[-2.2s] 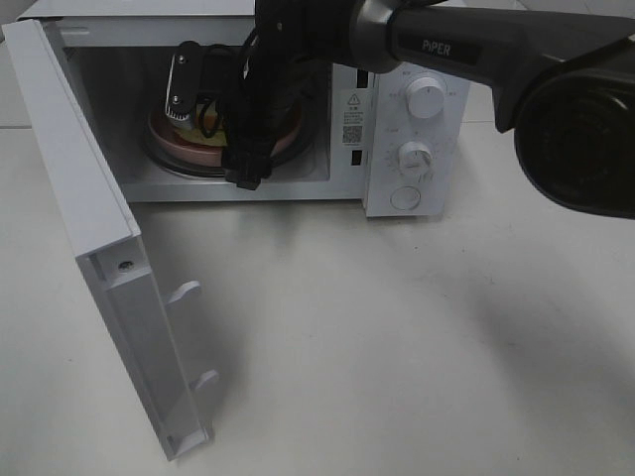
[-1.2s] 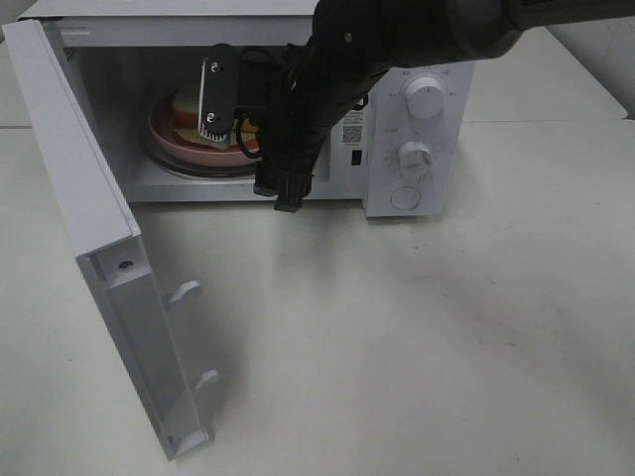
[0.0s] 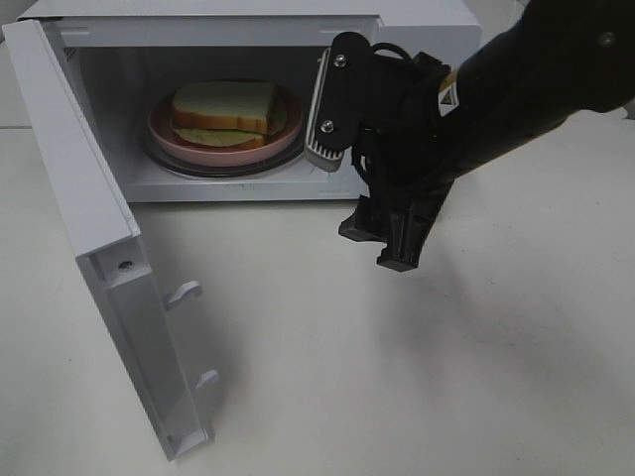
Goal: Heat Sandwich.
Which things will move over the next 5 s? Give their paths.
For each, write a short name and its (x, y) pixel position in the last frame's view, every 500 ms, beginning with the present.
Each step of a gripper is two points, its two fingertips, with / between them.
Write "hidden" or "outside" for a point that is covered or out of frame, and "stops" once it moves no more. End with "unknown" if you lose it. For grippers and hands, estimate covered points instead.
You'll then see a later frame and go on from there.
right gripper: (343, 230)/(357, 164) (395, 245)/(433, 169) (508, 275)/(565, 189) outside outside outside outside outside outside outside outside

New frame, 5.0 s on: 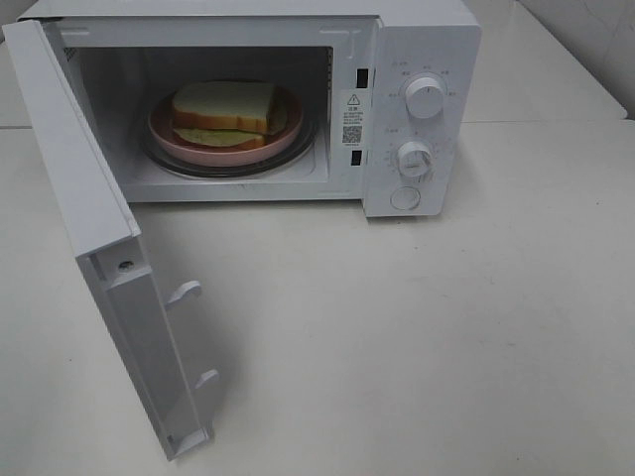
white microwave door: (103, 232) (103, 232) (103, 232) (103, 232) (103, 232) (123, 217) (204, 154) (209, 145) (209, 132) (209, 127) (209, 126)
left gripper: outside outside outside outside outside (49, 206)/(39, 155) (158, 191)/(153, 138) (251, 167)/(240, 119) (325, 137)/(303, 90) (353, 131)/(324, 92) (363, 141)/(332, 98)

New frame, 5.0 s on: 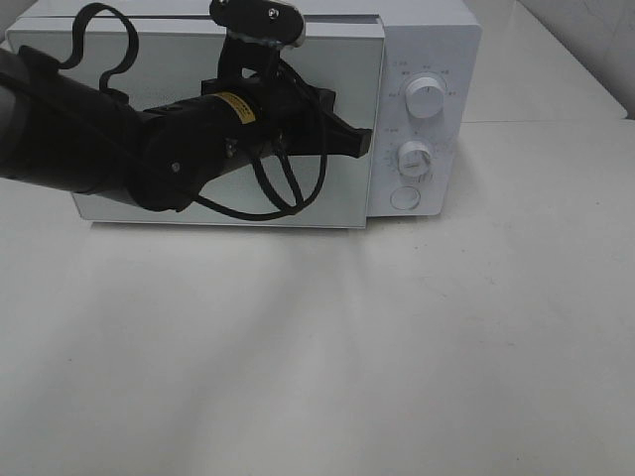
left gripper: (363, 141)/(332, 98) (372, 137)/(340, 97) (380, 133)/(348, 96) (389, 129)/(355, 95) (366, 151)/(336, 114) (344, 173)/(317, 133) (309, 207)/(287, 161) (229, 287)/(215, 223) outside outside outside

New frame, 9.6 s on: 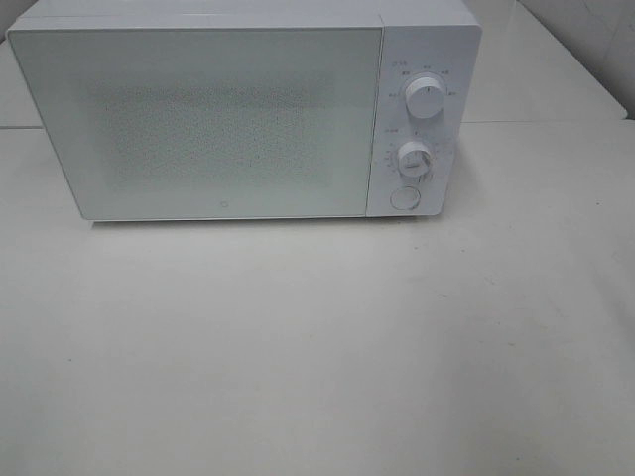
right gripper: outside (617, 107)/(623, 84) (547, 162)/(542, 115) (487, 197)/(498, 150) (435, 224)/(454, 182) (402, 204)/(433, 175) (379, 177)/(430, 167) (368, 166)/(432, 162) (368, 164)/(437, 160) (380, 159)/(436, 159) (398, 159)/(430, 159)

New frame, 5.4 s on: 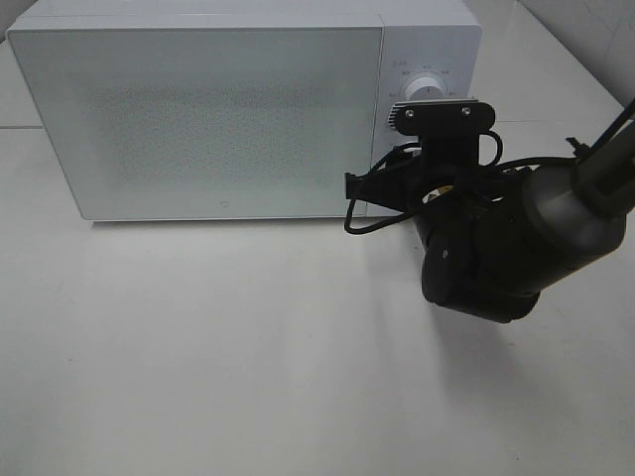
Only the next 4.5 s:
right gripper: (398, 159)/(430, 159) (398, 157)/(430, 161) (402, 149)/(427, 169) (411, 144)/(418, 174) (419, 143)/(410, 174) (421, 144)/(408, 174) (422, 144)/(408, 174) (386, 123)/(376, 197) (375, 120)/(369, 212) (375, 140)/(382, 227)

